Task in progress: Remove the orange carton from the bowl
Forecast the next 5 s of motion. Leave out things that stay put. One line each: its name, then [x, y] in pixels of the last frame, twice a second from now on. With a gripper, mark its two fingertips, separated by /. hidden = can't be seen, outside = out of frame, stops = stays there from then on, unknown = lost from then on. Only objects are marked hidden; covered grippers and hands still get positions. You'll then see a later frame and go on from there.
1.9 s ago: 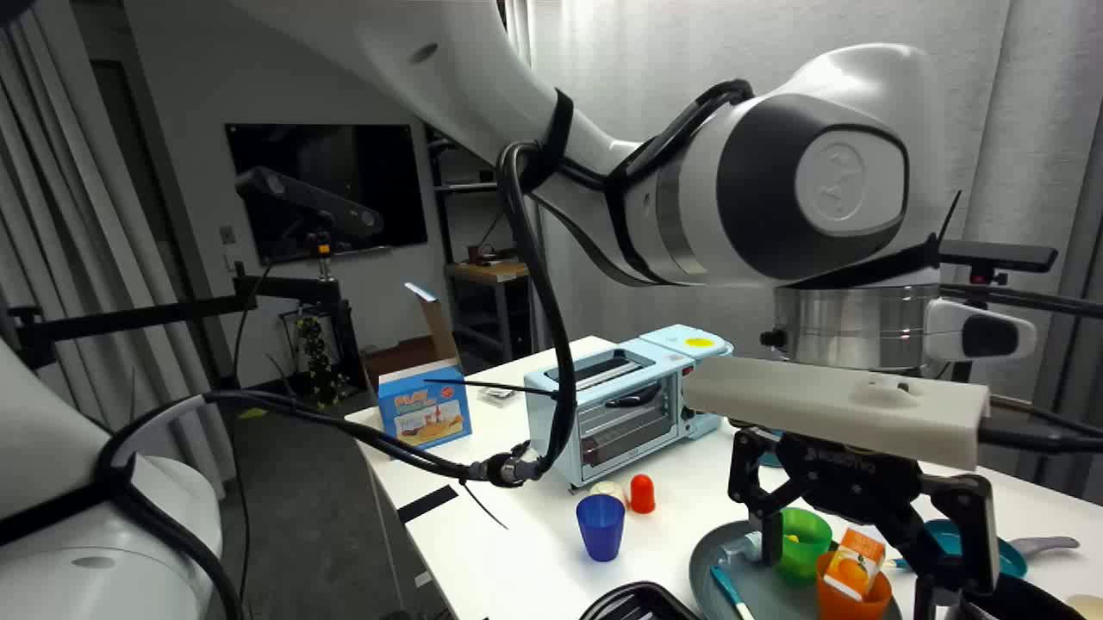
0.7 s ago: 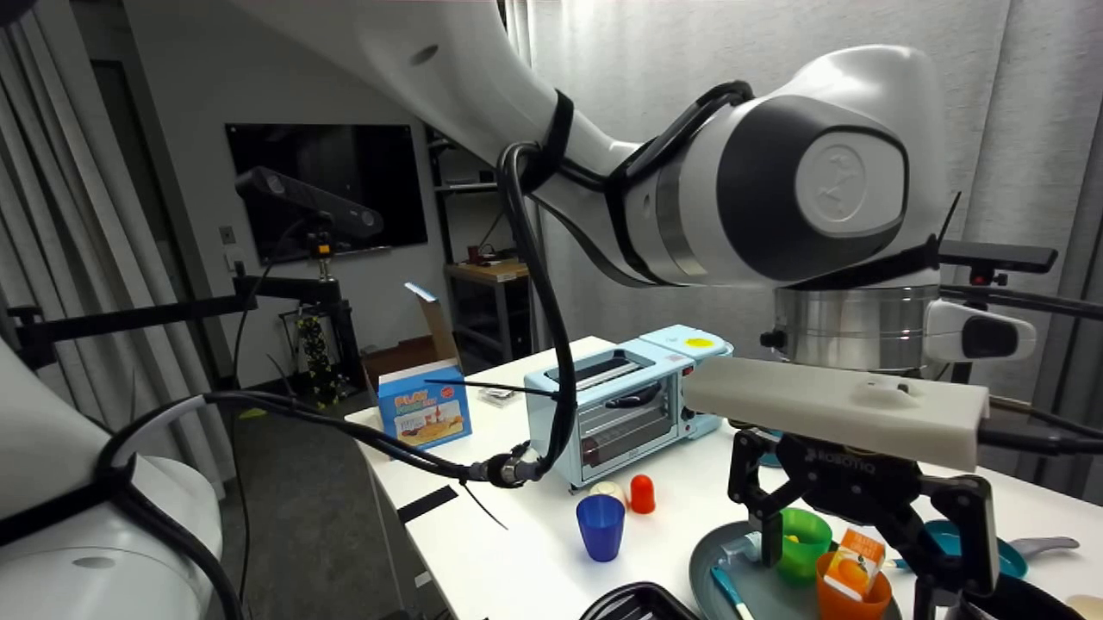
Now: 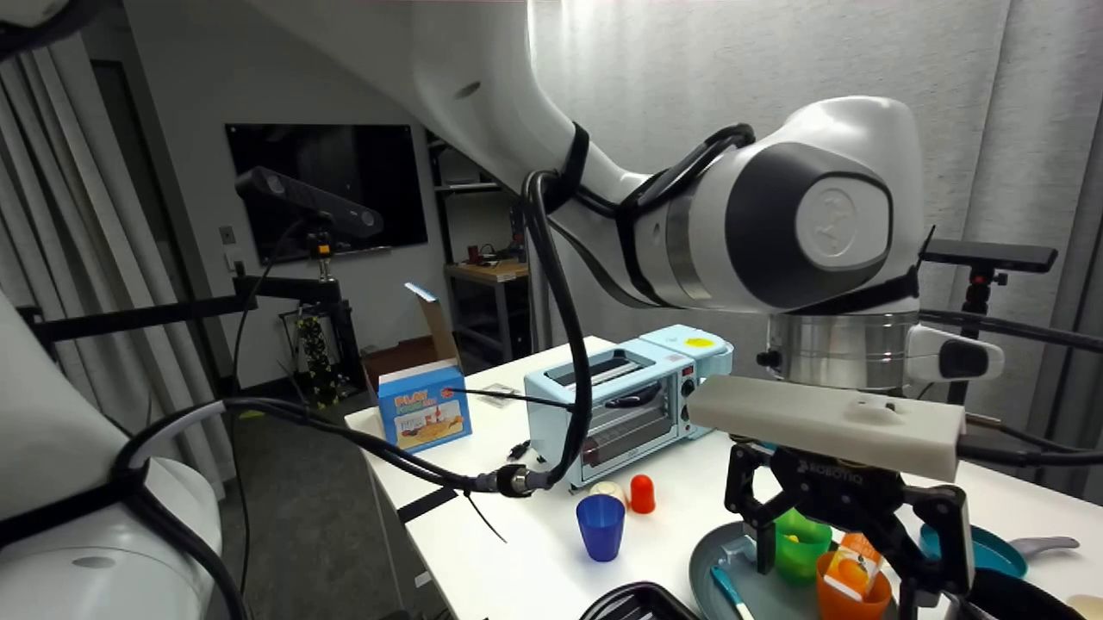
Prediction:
gripper: outside/[775, 574] [862, 599]/[751, 561] [816, 560]/[724, 535] [790, 553]/[706, 535] [772, 544]/[695, 533] [797, 532]/[719, 522] [836, 549]/[754, 529] [860, 554]/[780, 530] [885, 569]/[802, 541] [884, 573]/[801, 545] [897, 572]/[815, 543]

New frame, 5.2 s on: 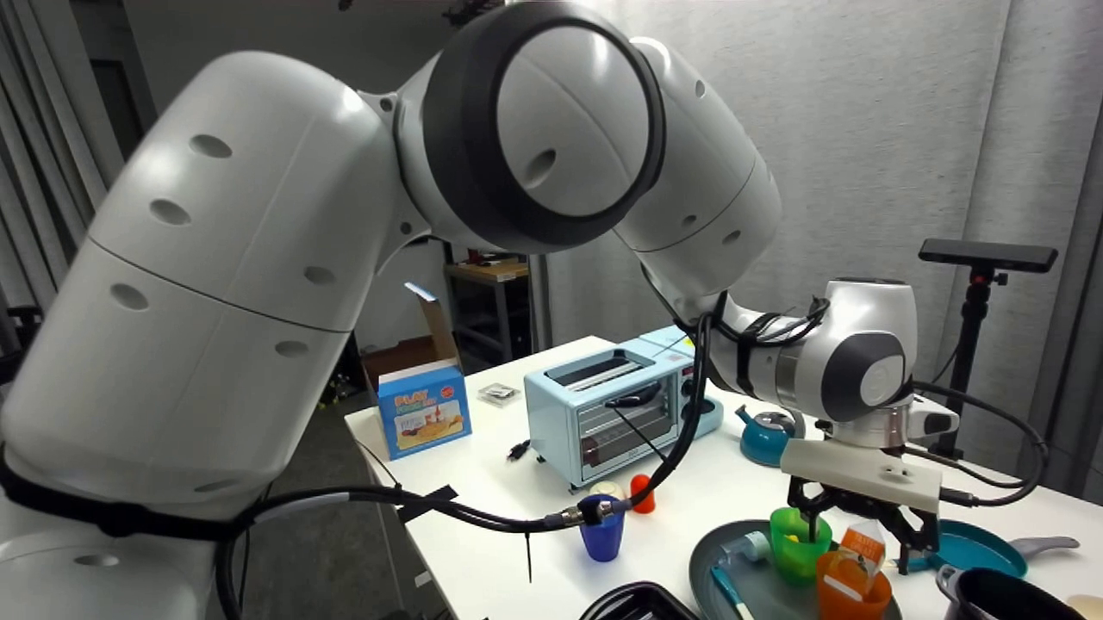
orange carton: [853, 570] [855, 569] [856, 568] [863, 566] [863, 544] [879, 560] [926, 613] hidden hidden hidden hidden
gripper: [901, 570]/[819, 542] [907, 567]/[826, 539] [893, 567]/[844, 550] [899, 568]/[859, 554] [897, 541]/[857, 527] [922, 560]/[879, 543] outside/[932, 615] outside outside outside outside

